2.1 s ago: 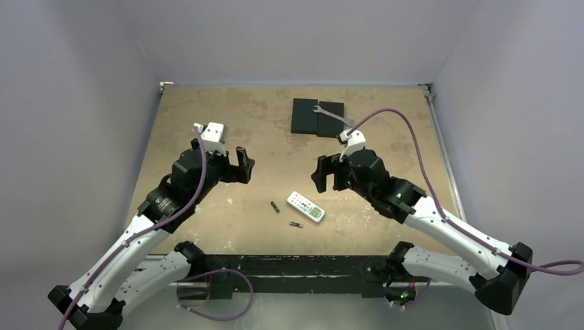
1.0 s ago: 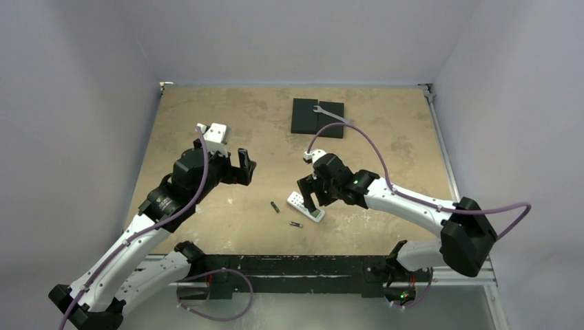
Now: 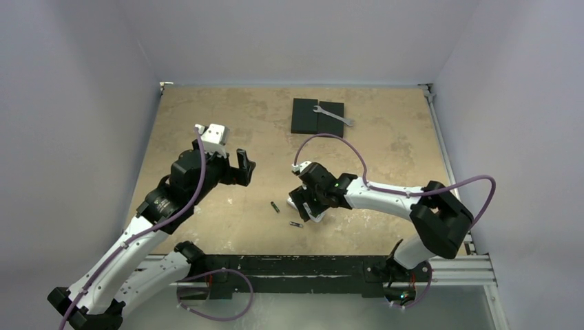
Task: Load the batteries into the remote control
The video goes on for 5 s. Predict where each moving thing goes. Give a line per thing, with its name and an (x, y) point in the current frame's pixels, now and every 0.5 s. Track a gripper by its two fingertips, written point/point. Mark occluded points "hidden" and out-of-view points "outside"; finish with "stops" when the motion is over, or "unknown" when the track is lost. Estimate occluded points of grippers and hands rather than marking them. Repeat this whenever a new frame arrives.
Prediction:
white remote control: (306, 206) (306, 206) (306, 206) (306, 205) (307, 200) (298, 204) (291, 217) (289, 222) (285, 223) stops
robot's left gripper: (227, 156)/(254, 163) (227, 156)/(254, 163) (227, 156)/(254, 163) (227, 156)/(254, 163) (237, 161)/(262, 168) (261, 185)/(281, 191) (271, 196)/(286, 203) (273, 206)/(284, 213) (274, 214)/(282, 221) stops
robot's right gripper: (301, 216)/(320, 204) (302, 216)/(320, 204) (302, 216)/(316, 206) (304, 213)/(316, 205) (305, 208)/(317, 200) (298, 216)/(308, 204) (293, 228)/(300, 212) (292, 231)/(295, 213) (291, 227)/(291, 208) stops

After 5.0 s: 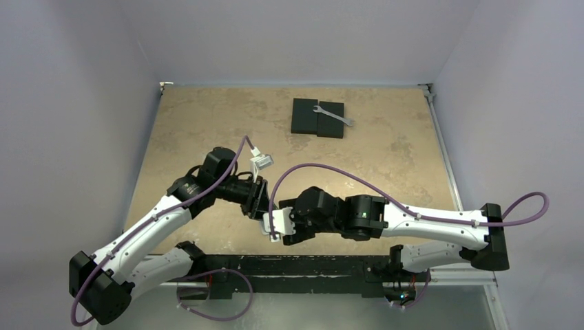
white remote control: (282, 223) (283, 221) (284, 217) (285, 209) (286, 193) (285, 181) (284, 177) (283, 175) (283, 174) (283, 174) (289, 172)
robot's left gripper: (278, 217)/(280, 219) (280, 215)/(280, 216) (281, 209)/(282, 210) (280, 204)/(281, 205) (278, 192)/(279, 192) (277, 181)/(278, 181) stops
robot's right gripper: (290, 227)/(288, 209) (290, 225)/(289, 207) (294, 220)/(298, 197) (295, 210)/(309, 181) (298, 197)/(318, 180) (292, 194)/(308, 187) (283, 190)/(292, 186) (274, 191)/(279, 188) (273, 191)/(276, 189) (274, 190)/(276, 189) (281, 190)/(286, 188)

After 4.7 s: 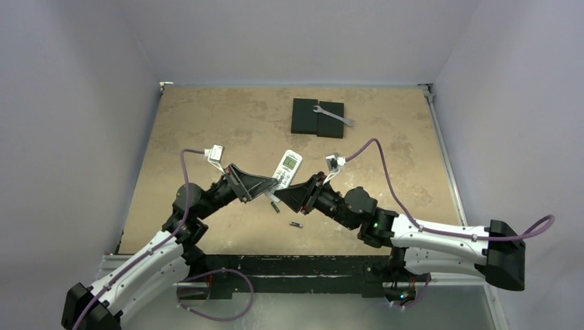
robot's left gripper: (275, 180)/(276, 180) (271, 175)/(277, 175) (265, 174)/(277, 174) (263, 180)/(277, 178) (269, 186)/(281, 184) (275, 188)/(283, 187) (280, 188)/(283, 187) (281, 188)/(283, 188) (276, 185)/(278, 185) (273, 185)/(275, 185) (273, 191)/(275, 191)
robot's right gripper: (276, 191)/(280, 189) (288, 185)/(293, 182) (294, 190)/(300, 185) (297, 189)/(302, 183) (296, 186)/(300, 180) (295, 183)/(299, 177) (297, 184)/(301, 179) (299, 185)/(304, 179) (297, 194)/(310, 177) (293, 197)/(310, 177) (297, 178)/(317, 163)

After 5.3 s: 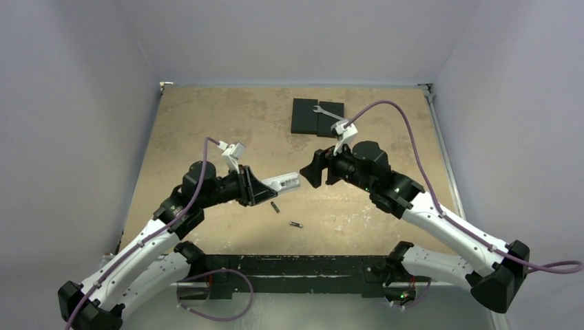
robot's right gripper: (301, 170)/(318, 161) (297, 179)/(307, 172) (298, 186)/(305, 178) (298, 187)/(305, 179) (300, 188)/(307, 180) (299, 188)/(306, 180) stops

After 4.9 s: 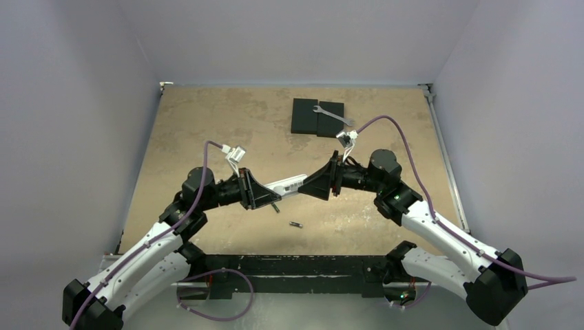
white remote control: (287, 187) (285, 187) (284, 188) (284, 188) (285, 189) (285, 190) (283, 191) (280, 191) (276, 188) (276, 187) (275, 192)
white battery cover: (294, 187) (293, 187) (293, 187) (294, 188) (295, 189) (295, 190) (296, 191) (299, 193) (307, 198) stops
robot's right gripper: (299, 190)/(303, 183) (299, 190)/(303, 183) (299, 192)/(303, 184) (299, 194)/(304, 187) (298, 193)/(305, 186) (297, 194)/(306, 188) (297, 197)/(307, 193) (297, 197)/(308, 194) (307, 193)/(322, 191) (307, 193)/(322, 189) (297, 204)/(310, 197)

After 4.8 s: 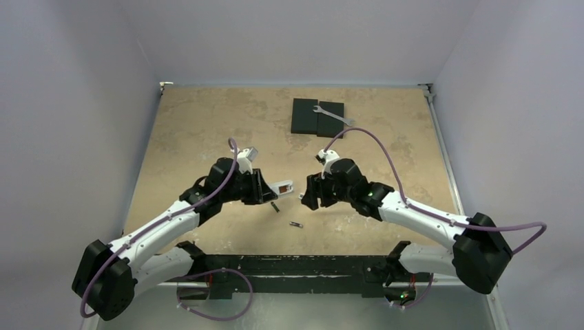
white remote control: (276, 190) (273, 198) (266, 200) (263, 201) (263, 201) (263, 200) (269, 200) (276, 211) (282, 219) (287, 224) (287, 223)
robot's left gripper: (273, 196)/(276, 196) (268, 204)/(271, 204) (261, 207)/(264, 207) (259, 206)/(263, 206) (260, 207)/(263, 207) (260, 207)/(264, 206) (266, 205)/(269, 204) (272, 215)/(275, 215) (279, 223)/(281, 222) (280, 230)/(282, 229) (276, 228)/(281, 227)
robot's right gripper: (302, 201)/(315, 195) (299, 210)/(310, 203) (296, 226)/(307, 217) (292, 229)/(300, 221) (294, 228)/(299, 222) (297, 224)/(297, 224) (305, 222)/(305, 222) (305, 209)/(305, 209) (301, 213)/(301, 213) stops

